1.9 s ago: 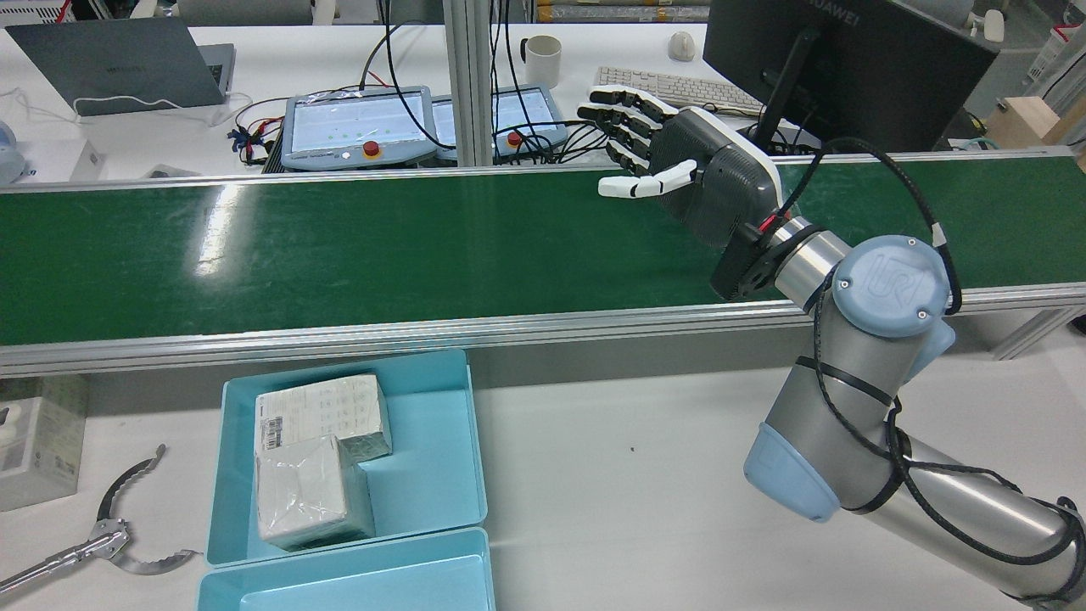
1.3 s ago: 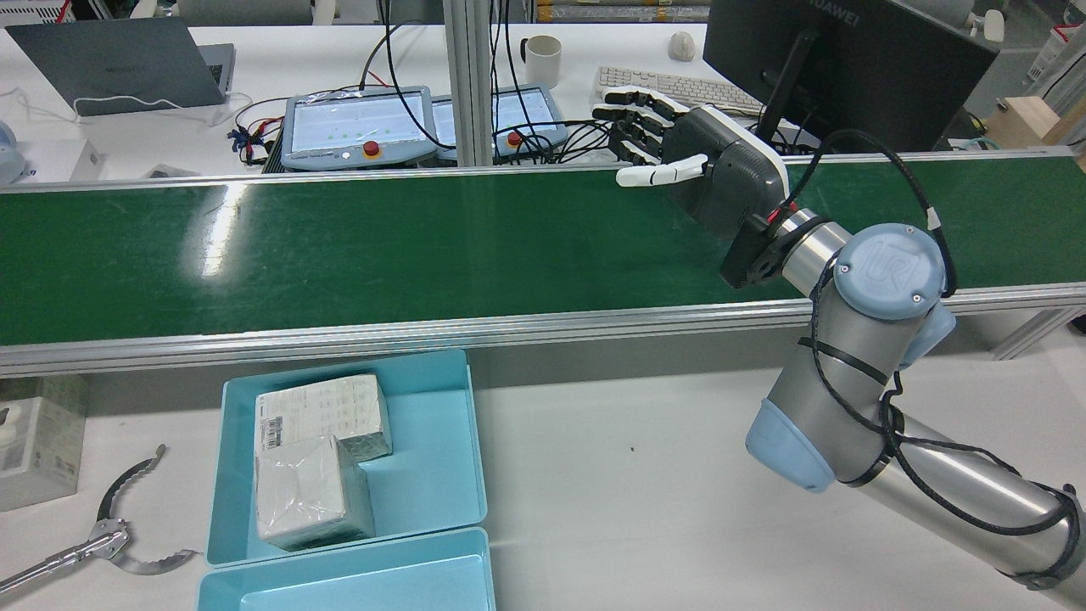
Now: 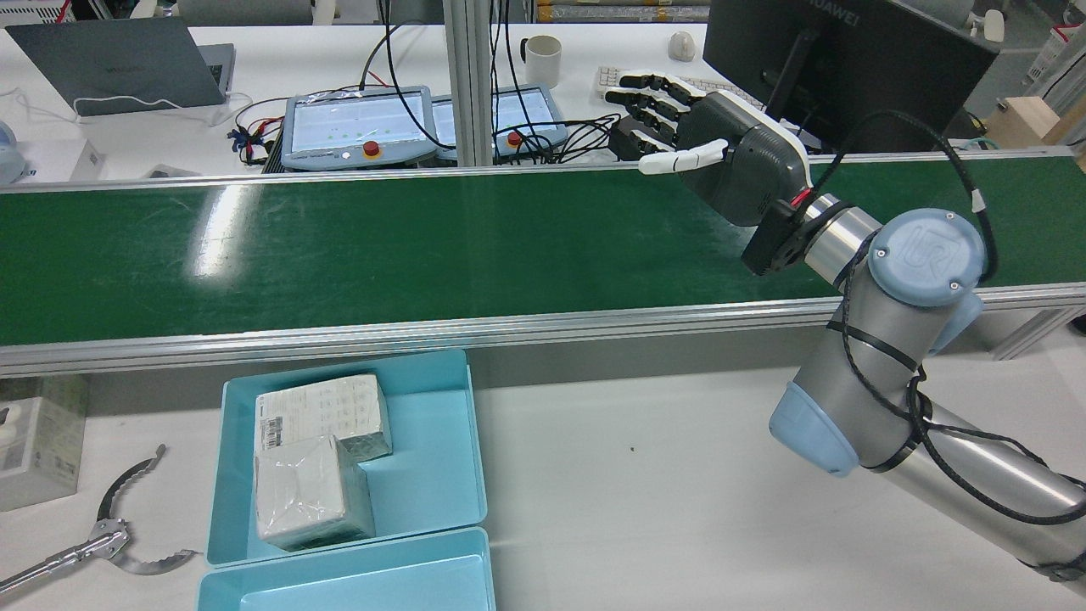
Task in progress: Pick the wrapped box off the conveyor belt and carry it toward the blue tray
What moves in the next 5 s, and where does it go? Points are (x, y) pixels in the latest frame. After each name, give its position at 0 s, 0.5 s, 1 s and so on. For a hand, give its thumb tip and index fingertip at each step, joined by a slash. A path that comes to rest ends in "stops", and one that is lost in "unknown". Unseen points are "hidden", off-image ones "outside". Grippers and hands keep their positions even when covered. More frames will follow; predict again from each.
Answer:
white plastic-wrapped box: hidden hidden hidden hidden (2, 272) (5, 272) (15, 267) (23, 259) (31, 250) (45, 242) (58, 238)

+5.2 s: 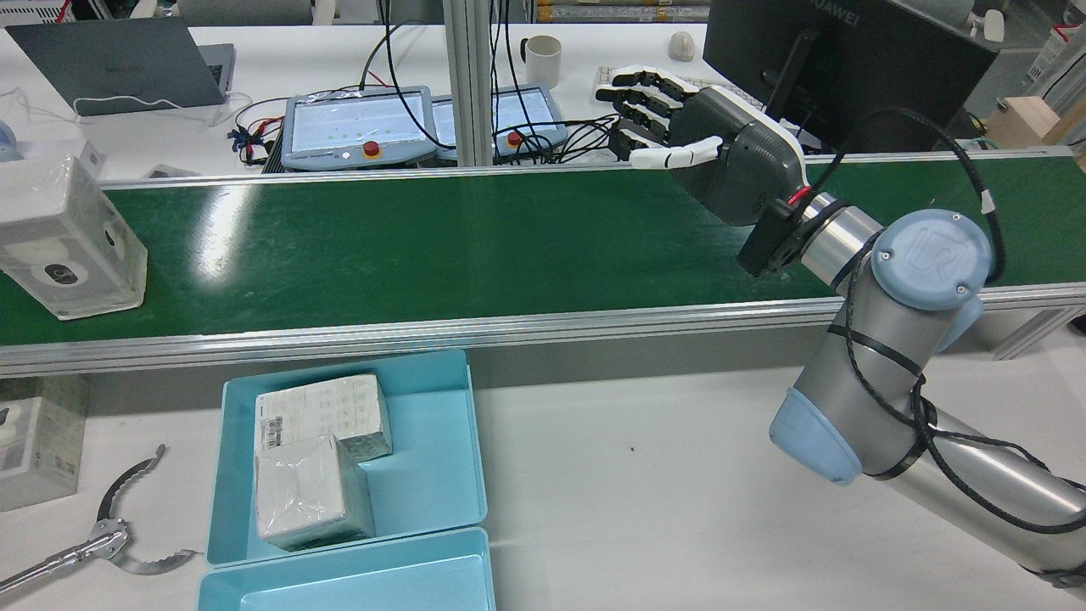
white plastic-wrapped box: (63, 238) (89, 236) (131, 233) (159, 232) (187, 230) (220, 229) (244, 228) (274, 227) (307, 226) (338, 224) (364, 223)
five-fingered robot hand: (631, 160)/(613, 80) (634, 158)/(615, 78) (615, 186)/(600, 97) (626, 198)/(595, 106) (635, 198)/(594, 109) (621, 188)/(594, 106) (614, 185)/(595, 103) (616, 187)/(597, 103) (621, 190)/(599, 105) (621, 199)/(597, 113) (620, 197)/(597, 114)

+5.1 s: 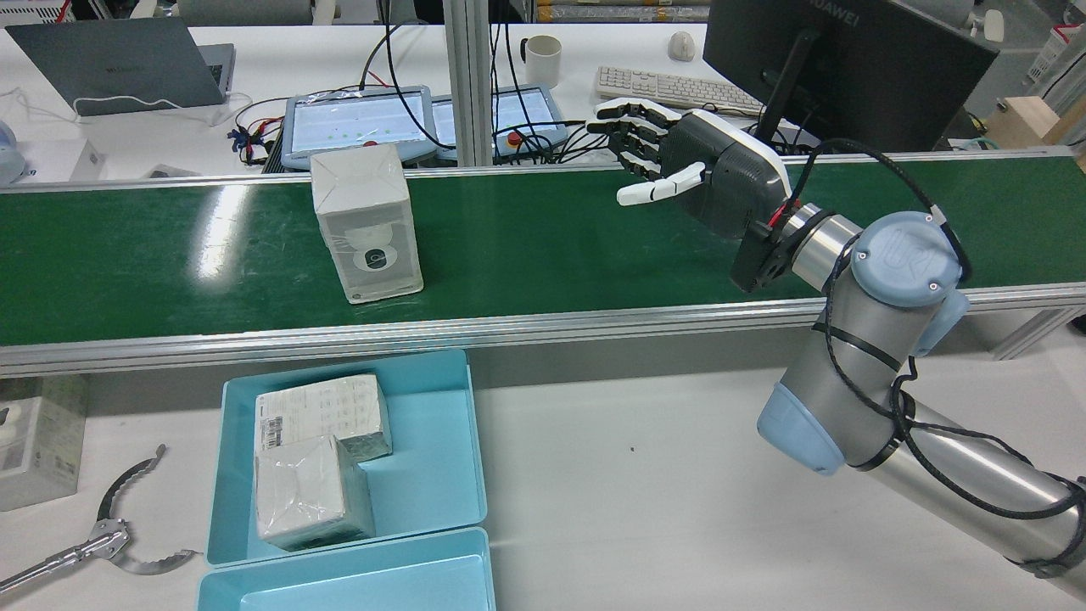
white plastic-wrapped box: (367, 222) (397, 221) (428, 220) (460, 219) (487, 218) (512, 217) (536, 216) (551, 214) (559, 206) (535, 248) (482, 322)
five-fingered robot hand: (619, 197)/(597, 114) (609, 207)/(586, 124) (604, 216)/(581, 130) (599, 225)/(576, 136) (591, 230)/(571, 141) (580, 232)/(565, 144) (568, 234)/(560, 147) (548, 236)/(538, 145) (564, 233)/(552, 134) (538, 261)/(525, 162) (491, 336)/(472, 230)

